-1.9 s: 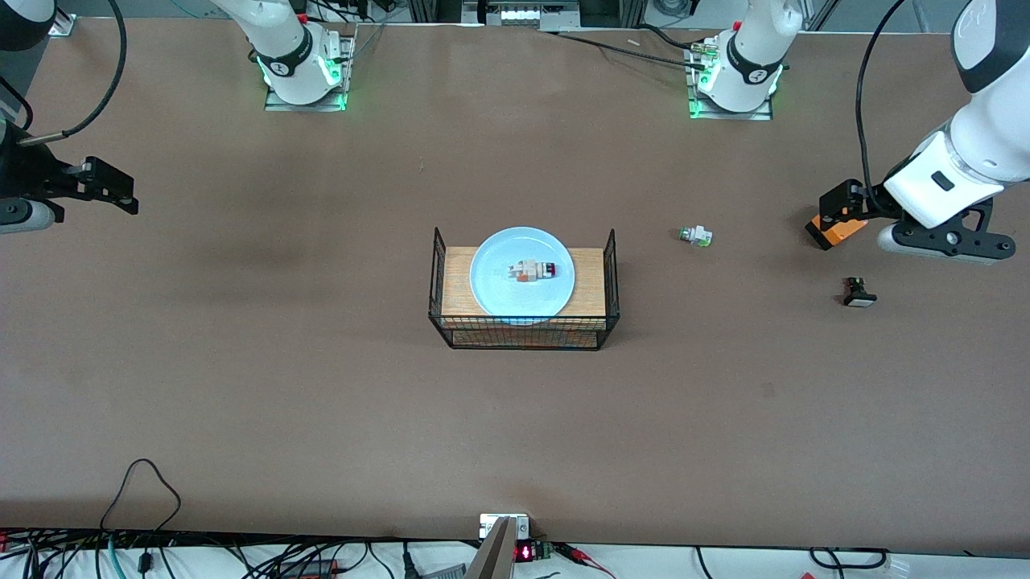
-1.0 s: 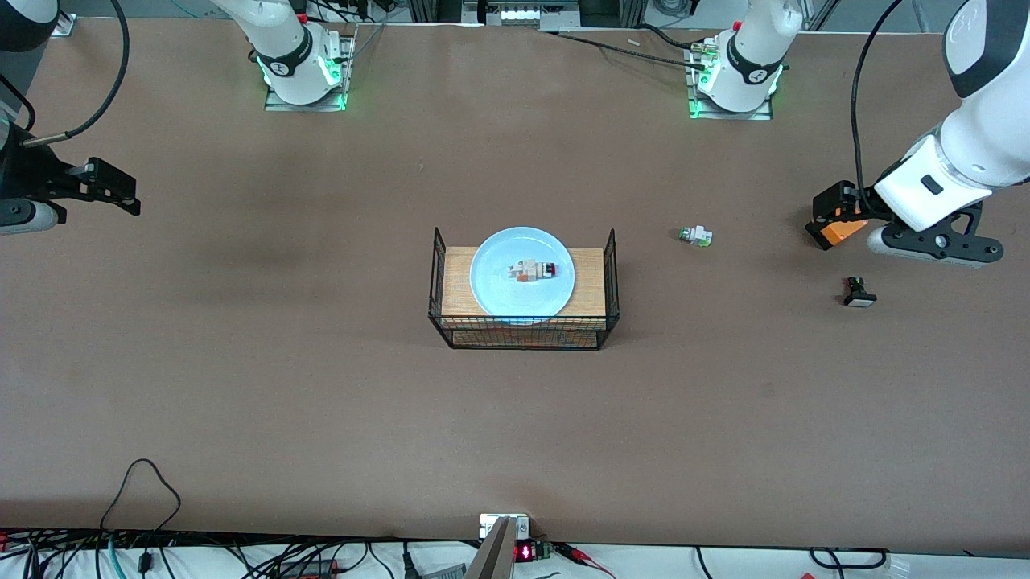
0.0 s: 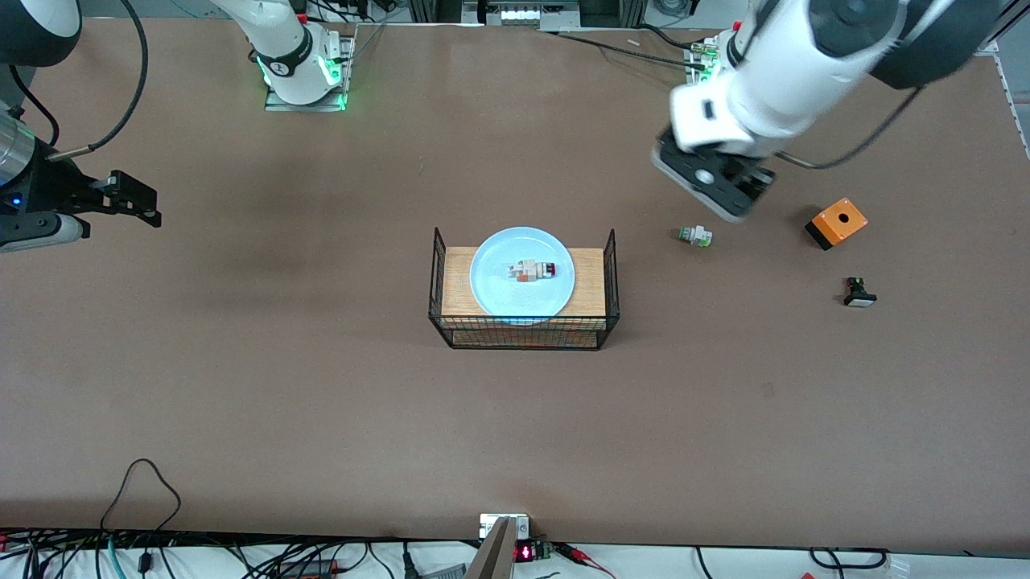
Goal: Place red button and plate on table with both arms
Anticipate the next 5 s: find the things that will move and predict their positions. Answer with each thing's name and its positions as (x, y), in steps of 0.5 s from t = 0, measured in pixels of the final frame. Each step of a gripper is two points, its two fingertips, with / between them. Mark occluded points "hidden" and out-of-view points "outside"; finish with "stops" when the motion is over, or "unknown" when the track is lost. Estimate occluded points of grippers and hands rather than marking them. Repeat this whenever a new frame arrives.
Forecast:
red button with white body: (533, 270) (533, 270) (533, 270) (533, 270) (533, 265) (541, 224) hidden (771, 301) (770, 316) (768, 335) (768, 335)
robot's left gripper: (670, 162)/(718, 198) (543, 163)/(576, 209) (516, 224)/(531, 270) (518, 246)/(529, 289) (518, 261)/(521, 278) (510, 223)/(516, 240) (610, 223)/(625, 237) (736, 292)/(753, 300) (765, 336)/(780, 342) (757, 343)/(771, 348) (755, 336)/(785, 345)
robot's right gripper: (91, 232)/(156, 222) (88, 230)/(154, 221) (85, 230)/(150, 221) (86, 232)/(150, 224) (102, 237)/(164, 228) (129, 233)/(190, 229) (187, 217)/(246, 228) (261, 205)/(307, 229) (355, 211)/(392, 245) (398, 210)/(430, 249) (457, 214)/(482, 254)

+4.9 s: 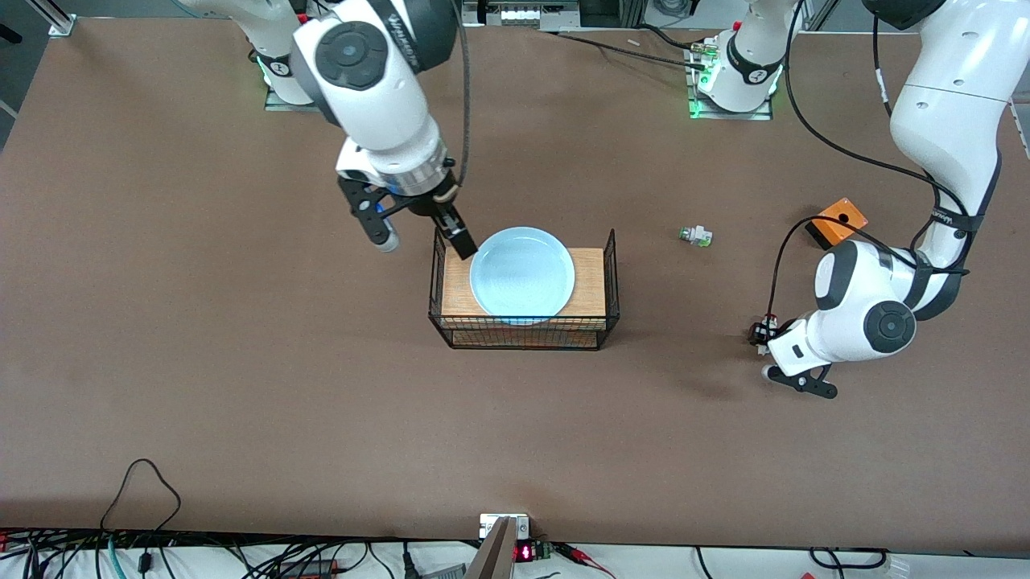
light blue plate: (521, 275) (521, 275) (522, 275) (522, 275) (523, 275) (531, 276) (538, 276) (532, 268) (520, 255) (514, 246) (508, 240)
robot's left gripper: (753, 341)/(776, 348) (779, 315)/(830, 327) (802, 265)/(867, 275) (819, 280)/(885, 285) (831, 262)/(898, 262) stops
robot's right gripper: (439, 213)/(466, 254) (476, 216)/(503, 254) (476, 226)/(504, 262) (478, 236)/(504, 268) (483, 242)/(502, 266) (488, 248)/(498, 261) (500, 247)/(501, 248) (496, 235)/(496, 236) (483, 211)/(484, 212) (480, 199)/(481, 200) (477, 194)/(478, 195)

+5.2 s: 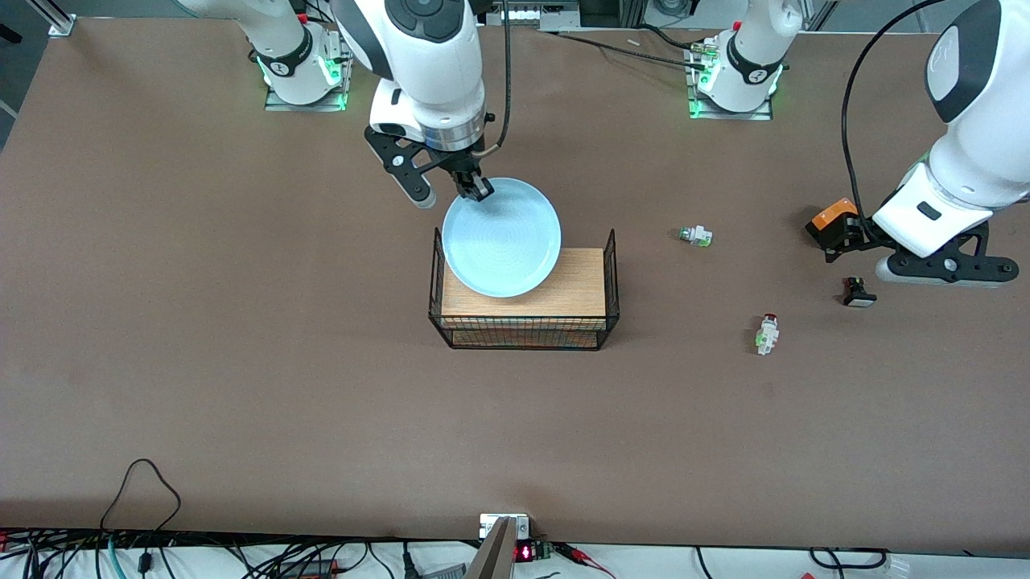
light blue plate: (500, 236) (471, 234) (391, 237) (300, 249) (267, 260) (255, 268) (243, 277) (258, 294) (276, 313) (288, 323) (298, 331)
robot's right gripper: (465, 191)/(466, 192) (433, 194)/(434, 195) (326, 213)/(328, 214) (232, 233)/(234, 234) (189, 254)/(191, 254) (161, 252)/(163, 252) (181, 273)/(182, 273) (200, 294)/(202, 294) (225, 313)/(226, 313) (236, 323)/(237, 323) (247, 334)/(248, 334)

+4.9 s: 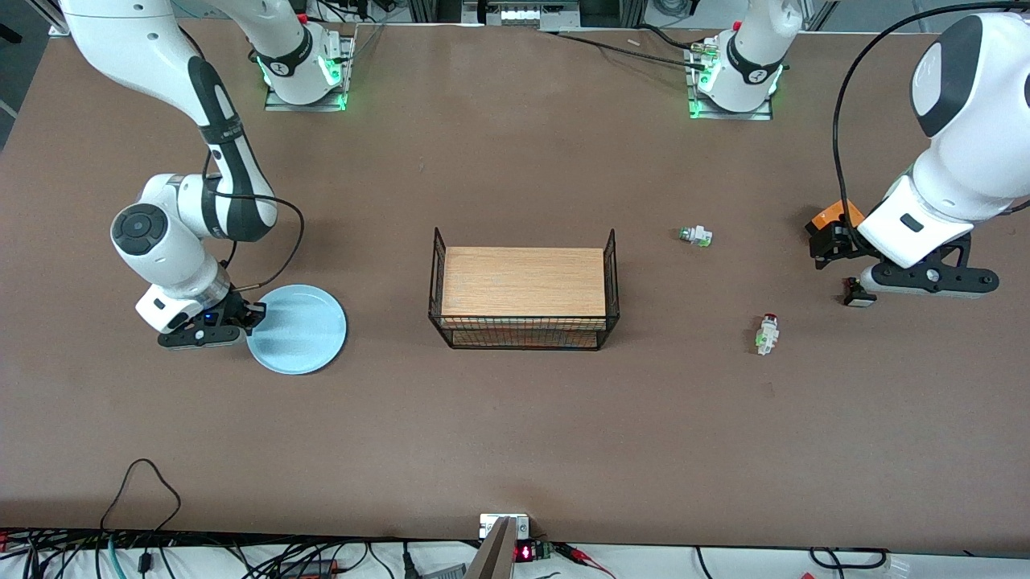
robot's right gripper: (245, 332)/(247, 332) (251, 337)/(256, 337) (243, 340)/(265, 338) (245, 340)/(290, 333) (225, 328)/(275, 317) (167, 282)/(224, 270) (133, 254)/(195, 242) (90, 237)/(160, 226) (57, 223)/(128, 214) (28, 194)/(102, 187) (35, 195)/(105, 188)

